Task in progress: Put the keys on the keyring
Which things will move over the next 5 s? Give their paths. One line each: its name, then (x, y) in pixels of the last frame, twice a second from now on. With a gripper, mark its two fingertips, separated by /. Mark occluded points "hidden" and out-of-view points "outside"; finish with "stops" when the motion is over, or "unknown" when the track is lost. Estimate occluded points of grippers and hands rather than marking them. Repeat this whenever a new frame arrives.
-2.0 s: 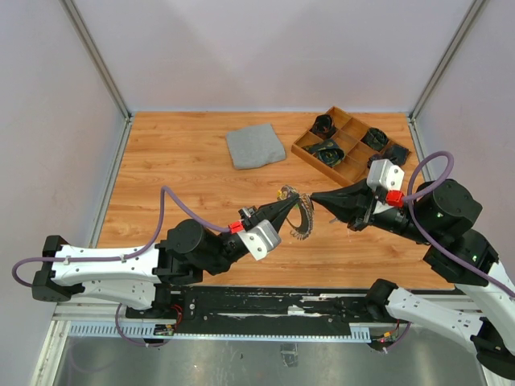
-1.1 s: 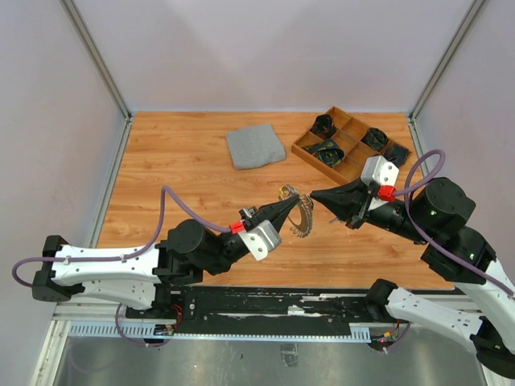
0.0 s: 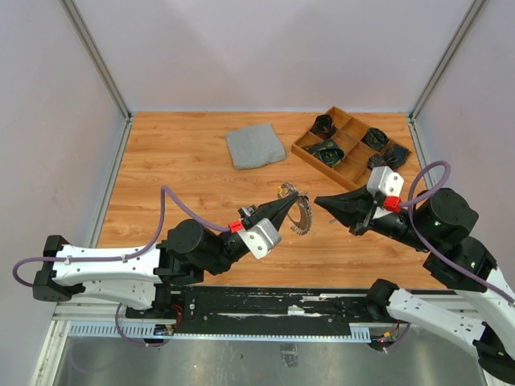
large metal keyring with clips: (297, 208) (299, 222) (302, 238) (302, 238) (300, 242) (300, 238) (301, 235) (300, 229) (299, 225) (299, 223) (297, 221)
dark-headed key: hidden hidden hidden hidden hidden hidden (309, 234) (310, 231) (308, 223) (309, 220) (309, 214)
robot's left gripper: (300, 195)/(300, 195) (299, 215)/(299, 215) (302, 229)/(302, 229) (302, 229)/(302, 229) (302, 229)/(302, 229) (303, 226)/(303, 226) (304, 224)/(304, 224) (300, 215)/(300, 215) (300, 213)/(300, 213) stops
robot's right gripper: (315, 198)/(315, 198) (318, 225)/(322, 204) (312, 235)/(312, 217) (309, 233)/(308, 223) (308, 228)/(308, 227) (309, 226)/(309, 225) (310, 227)/(310, 227) (312, 221)/(312, 220) (309, 214)/(309, 214) (309, 210)/(309, 209) (309, 206)/(309, 205)

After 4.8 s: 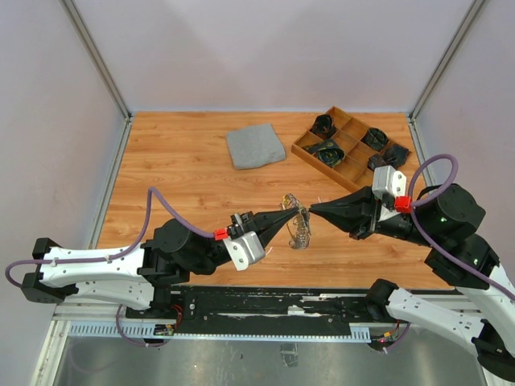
large metal keyring with clips: (297, 221) (298, 220) (295, 213) (296, 208) (295, 209) (295, 208) (296, 207) (296, 211) (299, 232) (301, 246) (301, 252)
dark-headed key: (308, 216) (310, 209) (311, 203) (308, 200) (307, 198) (308, 196) (306, 196) (306, 203) (309, 226) (311, 243) (312, 250)
robot's left gripper: (300, 211)/(300, 211) (302, 203)/(302, 203) (300, 194)/(300, 194) (299, 193)/(299, 193) (299, 192)/(299, 192) (299, 192)/(299, 192) (299, 192)/(299, 192) (299, 196)/(299, 196) (297, 219)/(297, 219) (301, 237)/(301, 237) (302, 242)/(302, 242)
robot's right gripper: (309, 206)/(309, 206) (311, 203)/(311, 202) (313, 194)/(313, 193) (307, 192)/(307, 192) (306, 191)/(306, 190) (307, 188)/(308, 188) (306, 188)/(306, 187) (308, 197)/(312, 188) (323, 227)/(325, 210) (312, 243)/(310, 228) (310, 245)/(308, 232)

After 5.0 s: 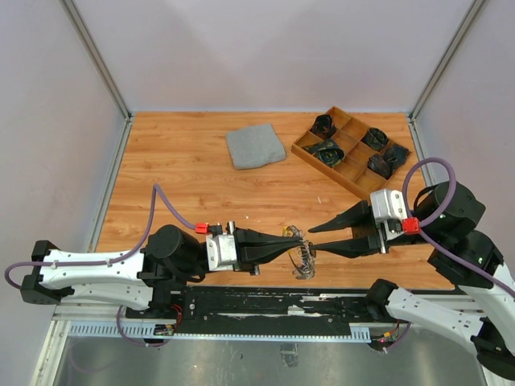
large metal keyring with clips: (301, 253) (301, 253) (301, 252) (309, 234) (315, 243) (311, 257) (314, 258) (313, 260) (311, 259) (307, 253) (301, 243)
dark-headed key: (312, 250) (312, 252) (312, 251) (318, 234) (323, 239) (321, 254) (323, 258) (322, 258) (321, 257) hidden hidden
robot's left gripper: (302, 242)/(302, 242) (302, 242)/(302, 242) (302, 242)/(303, 242) (288, 205)/(303, 233) (293, 205)/(310, 237) (306, 229)/(309, 241) (310, 236)/(312, 249) (315, 241)/(316, 250) (316, 243)/(317, 249) (316, 243)/(316, 243) (304, 231)/(304, 231)
robot's right gripper: (309, 246)/(308, 232) (306, 245)/(305, 236) (305, 240)/(304, 239) (314, 225)/(314, 224) (322, 231)/(322, 230) (318, 247)/(318, 246) (320, 250)/(320, 249) (319, 248)/(319, 247) (318, 249)/(318, 248) (318, 249)/(318, 247) (317, 225)/(321, 213)

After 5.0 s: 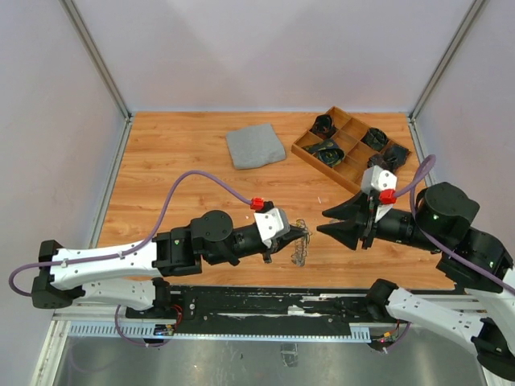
large metal keyring with clips: (301, 243) (289, 225) (290, 228) (287, 234) (289, 234) (292, 234) (290, 234) (292, 234) stops
robot's left gripper: (304, 231)/(304, 231) (288, 213)/(288, 213) (287, 211)/(287, 211) (289, 213)/(289, 213) (292, 215)/(292, 215) (293, 217)/(293, 217) stops
robot's right gripper: (317, 226)/(320, 213) (308, 194)/(313, 190) (301, 206)/(302, 200) (305, 214)/(304, 205) (301, 220)/(300, 212) (299, 218)/(299, 218) (299, 223)/(299, 220) (307, 226)/(307, 215) (304, 220)/(304, 212) (300, 224)/(300, 216) (299, 224)/(299, 216)

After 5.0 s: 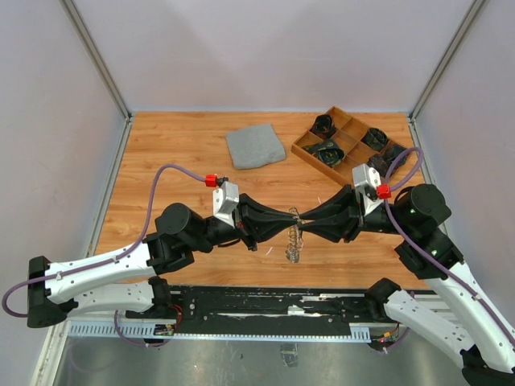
large metal keyring with clips: (295, 235) (293, 236) (292, 239) (306, 234) (311, 243) (311, 249) (314, 250) (311, 251) (311, 247) (306, 241) (301, 236)
dark-headed key: (300, 233) (301, 232) (308, 236) (325, 236) (338, 243) (338, 248) (337, 249) (336, 249) hidden hidden (307, 233)
robot's left gripper: (297, 218)/(297, 218) (298, 220)/(298, 220) (298, 220)/(298, 221) (296, 211)/(299, 224) (304, 216)/(308, 231) (311, 221)/(313, 235) (315, 230)/(316, 241) (317, 236)/(317, 237) (312, 234)/(312, 234) (305, 228)/(305, 228) (304, 223)/(304, 223)
robot's right gripper: (299, 224)/(299, 216) (297, 223)/(297, 219) (298, 223)/(298, 222) (313, 222)/(313, 222) (322, 233)/(323, 233) (322, 240)/(322, 239) (321, 242)/(321, 241) (320, 241)/(320, 240) (323, 239)/(324, 230) (322, 229)/(325, 220) (312, 223)/(315, 216)

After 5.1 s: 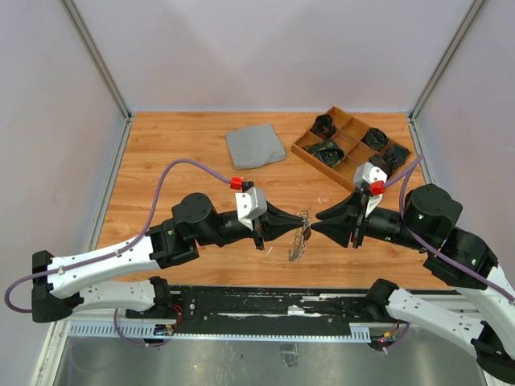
robot's left gripper: (304, 223)/(304, 223) (304, 223)/(304, 223) (301, 217)/(301, 217) (300, 213)/(300, 213) (302, 218)/(302, 218) (301, 217)/(301, 217) (301, 217)/(301, 217) (300, 217)/(300, 217) (300, 218)/(300, 218) (302, 221)/(302, 221) (303, 224)/(303, 224)
robot's right gripper: (311, 224)/(314, 216) (310, 223)/(313, 215) (310, 220)/(314, 212) (307, 217)/(312, 210) (310, 218)/(315, 210) (308, 222)/(310, 218) (308, 219)/(309, 219) (305, 219)/(306, 219) (320, 219)/(324, 211) (312, 226)/(315, 216) (307, 227)/(309, 217)

